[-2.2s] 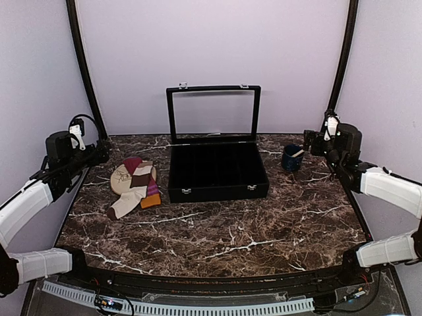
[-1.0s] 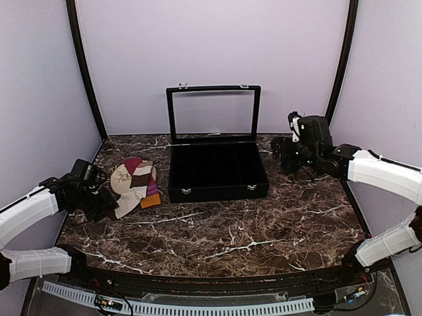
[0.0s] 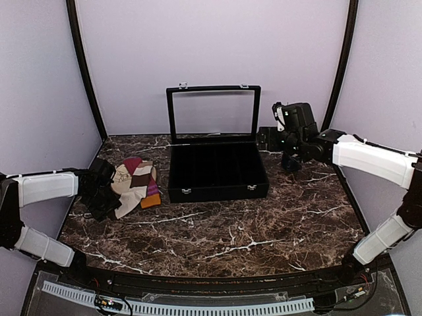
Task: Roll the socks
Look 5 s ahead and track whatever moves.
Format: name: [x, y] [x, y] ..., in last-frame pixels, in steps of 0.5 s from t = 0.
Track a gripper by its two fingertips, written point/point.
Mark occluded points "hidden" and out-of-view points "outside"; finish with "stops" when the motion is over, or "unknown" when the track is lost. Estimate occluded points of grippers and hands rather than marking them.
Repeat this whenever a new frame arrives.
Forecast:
cream and brown striped sock: [134, 192] [134, 190] [134, 189] [130, 160] [128, 131] [211, 151] [261, 193] [216, 212] [199, 226] [189, 225] [185, 226]
robot's left gripper: [106, 217]/[117, 207] [110, 216]/[114, 213] [110, 205]/[111, 204] [110, 145]/[111, 145] [128, 98]/[129, 97] [205, 123]/[206, 123] [256, 170]/[257, 169] [205, 179]/[205, 179] [188, 219]/[188, 219] [162, 208]/[163, 208] [151, 215]/[152, 215]
robot's right gripper: [257, 135]/[281, 135] [255, 135]/[279, 134] [255, 135]/[279, 134] [256, 128]/[281, 127] [263, 124]/[288, 125] [295, 123]/[319, 131] [305, 134]/[329, 143] [291, 147]/[315, 154] [266, 165]/[291, 168] [230, 196]/[256, 193] [216, 217]/[241, 216]

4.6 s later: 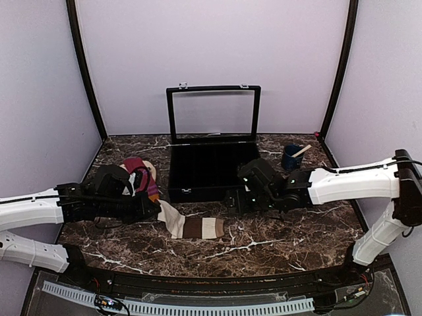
cream and brown striped sock: [187, 224] [184, 226] [181, 227] [178, 229] [180, 233] [194, 236] [216, 236] [219, 235] [209, 236] [202, 239] [198, 241]
robot's left gripper: [159, 211]/[160, 210] [149, 215]/[150, 215] [144, 218]/[145, 218] [140, 222]/[140, 222] [138, 228]/[139, 228] [155, 241]/[156, 241] [172, 237]/[180, 235] [168, 231]/[178, 228] [163, 238]/[168, 236] [162, 242]/[167, 241] [161, 242]/[166, 242]
robot's right gripper: [225, 202]/[250, 199] [213, 221]/[238, 219] [203, 230]/[226, 230] [196, 230]/[215, 232] [210, 233]/[211, 233] [241, 229]/[241, 229] [261, 228]/[261, 228] [257, 220]/[257, 220] [216, 224]/[217, 224] [191, 242]/[191, 242] [182, 244]/[183, 244]

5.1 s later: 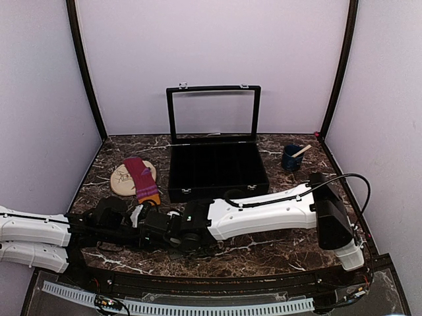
robot's left gripper: [161, 243]/[165, 242] [161, 243]/[165, 243] [160, 244]/[164, 243] [165, 230]/[170, 229] [182, 234]/[184, 234] [179, 243]/[179, 243] [172, 248]/[173, 248] [167, 244]/[168, 244] [175, 227]/[176, 227] [184, 245]/[184, 245] [183, 249]/[183, 249]
robot's right gripper: [182, 246]/[183, 245] [179, 250]/[180, 249] [169, 249]/[179, 245] [196, 231]/[207, 229] [215, 233]/[222, 232] [208, 239]/[214, 238] [207, 245]/[213, 244] [206, 245]/[213, 243] [204, 220]/[214, 217] [215, 217]/[223, 214] [207, 223]/[214, 220]

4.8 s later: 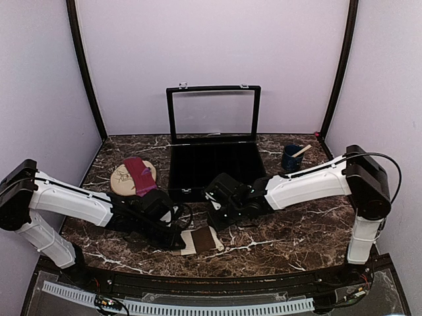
cream and brown striped sock: [198, 241] [198, 242] [198, 242] [199, 240] [203, 238] [204, 235] [204, 231] stops
robot's left gripper: [184, 247]/[185, 247] [182, 249]/[183, 249] [182, 245]/[183, 245] [182, 235]/[183, 235] [193, 229]/[194, 229] [200, 222]/[203, 224] [197, 214]/[207, 219] [179, 199]/[192, 205] [153, 211]/[167, 218] [143, 212]/[156, 217] [141, 212]/[154, 217]
robot's right gripper: [209, 222]/[216, 219] [209, 225]/[215, 222] [216, 234]/[223, 231] [217, 244]/[224, 241] [216, 247]/[223, 244] [214, 253]/[221, 250] [218, 251]/[230, 245] [216, 242]/[227, 230] [215, 257]/[220, 241] [206, 255]/[208, 240] [207, 249]/[208, 237]

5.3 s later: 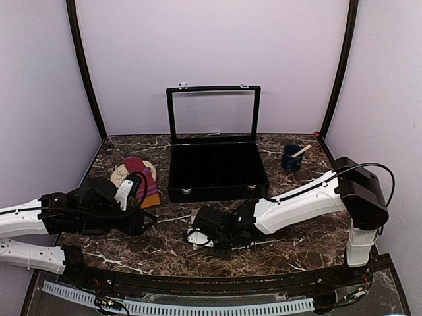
cream and brown striped sock: [204, 229] [204, 229] [205, 230] [205, 230] [206, 231] [208, 232] [206, 233] [201, 234] [198, 234] [197, 236] [196, 237]
robot's left gripper: [143, 215]/[156, 220] [151, 220]/[164, 225] [164, 233]/[177, 243] [176, 240]/[192, 254] [189, 238]/[204, 252] [194, 242]/[204, 250] [200, 246]/[201, 247] [193, 245]/[194, 245] [186, 245]/[187, 245] [186, 249]/[186, 250] [186, 252]/[187, 252]
robot's right gripper: [210, 244]/[211, 242] [205, 245]/[205, 245] [208, 242]/[208, 242] [211, 245]/[211, 244] [211, 247]/[211, 246] [212, 249]/[213, 249] [212, 249]/[213, 248] [210, 246]/[214, 242] [210, 238]/[213, 232] [208, 246]/[211, 238] [202, 248]/[204, 241]

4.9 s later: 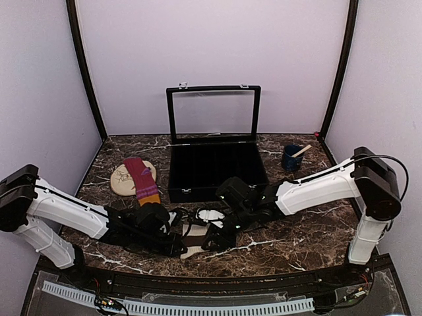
robot's left gripper: [186, 251]/[186, 251] [187, 252]/[187, 252] [187, 252]/[188, 252] [189, 252]/[189, 252] [189, 252]/[189, 252] [184, 250]/[194, 248] [175, 240]/[187, 242] [191, 241]/[203, 251] [187, 243]/[197, 256] [192, 246]/[200, 261] [196, 248]/[198, 252]
robot's right gripper: [203, 249]/[204, 241] [201, 248]/[203, 242] [201, 250]/[202, 244] [202, 252]/[204, 247] [204, 253]/[204, 250] [204, 251]/[204, 251] [205, 250]/[205, 250] [206, 249]/[206, 249] [207, 251]/[208, 251] stops

